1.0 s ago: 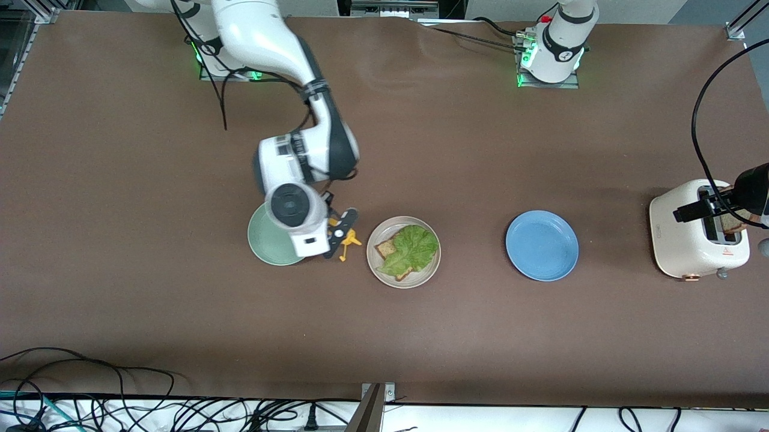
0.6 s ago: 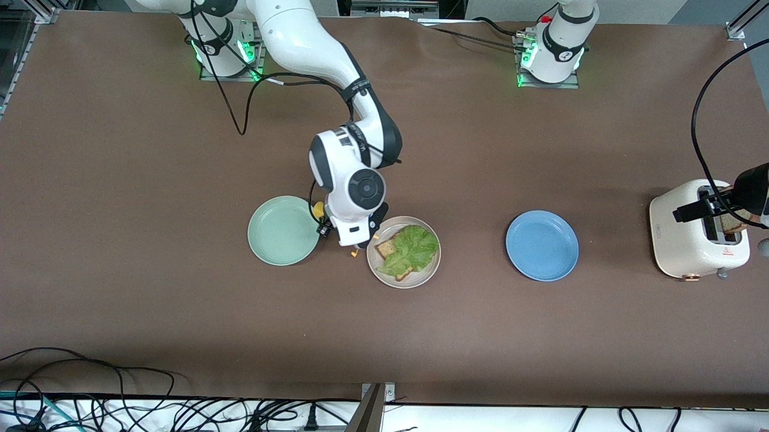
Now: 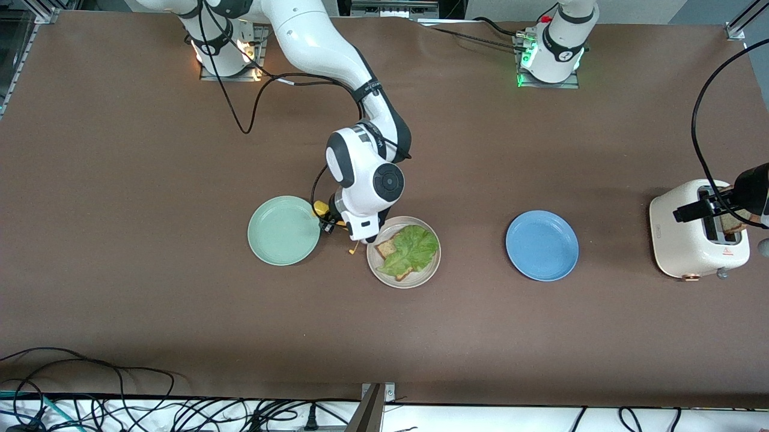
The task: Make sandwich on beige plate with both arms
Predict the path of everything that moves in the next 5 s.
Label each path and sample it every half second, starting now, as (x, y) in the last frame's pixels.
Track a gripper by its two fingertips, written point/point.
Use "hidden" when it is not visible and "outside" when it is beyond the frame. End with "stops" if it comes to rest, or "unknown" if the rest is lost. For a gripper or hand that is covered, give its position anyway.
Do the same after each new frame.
yellow mustard bottle: (333, 221) (331, 229) (306, 243) (253, 245) (235, 242) (217, 238) stops
slice of bread: (728, 214) (728, 213) (730, 211) (732, 209) (734, 208) (736, 208) (743, 206) (742, 203) (722, 199) (634, 206) (516, 242)
robot's left gripper: (677, 216)/(721, 203) (676, 216)/(720, 204) (694, 218)/(736, 204) (731, 211)/outside (739, 209)/outside (737, 211)/(755, 210) (749, 209)/(754, 209) outside (752, 192)/(756, 191) (647, 198)/(651, 197) (533, 238)/(535, 236)
robot's right gripper: (322, 218)/(326, 211) (323, 224)/(328, 216) (294, 236)/(299, 228) (240, 238)/(241, 228) (211, 238)/(209, 229) (231, 238)/(228, 230) (237, 240)/(235, 232) (235, 249)/(231, 232) (210, 258)/(205, 228) (134, 261)/(136, 226) (85, 233)/(109, 201)

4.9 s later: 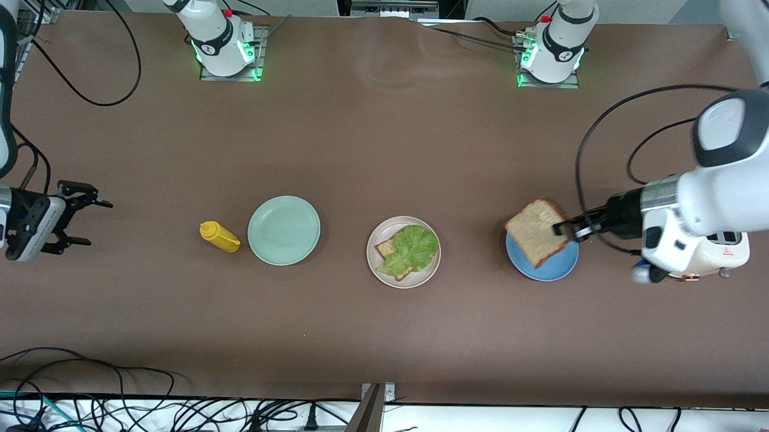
slice of bread: (537, 233) (454, 269) (432, 264) (410, 259) (398, 253) (402, 250) stops
robot's left gripper: (556, 227)/(559, 226) (466, 267)/(468, 265) (416, 267)/(418, 265) (409, 261)/(412, 260) (409, 249)/(412, 247) (418, 251)/(439, 238) (447, 261)/(475, 245) (521, 252)/(555, 237) (640, 237)/(681, 227) (677, 236)/(720, 225) (681, 234)/(723, 223)
robot's right gripper: (91, 241)/(110, 207) (78, 205)/(116, 188) (80, 184)/(123, 175) (80, 179)/(124, 172) (79, 180)/(123, 174) (66, 181)/(113, 175) stops

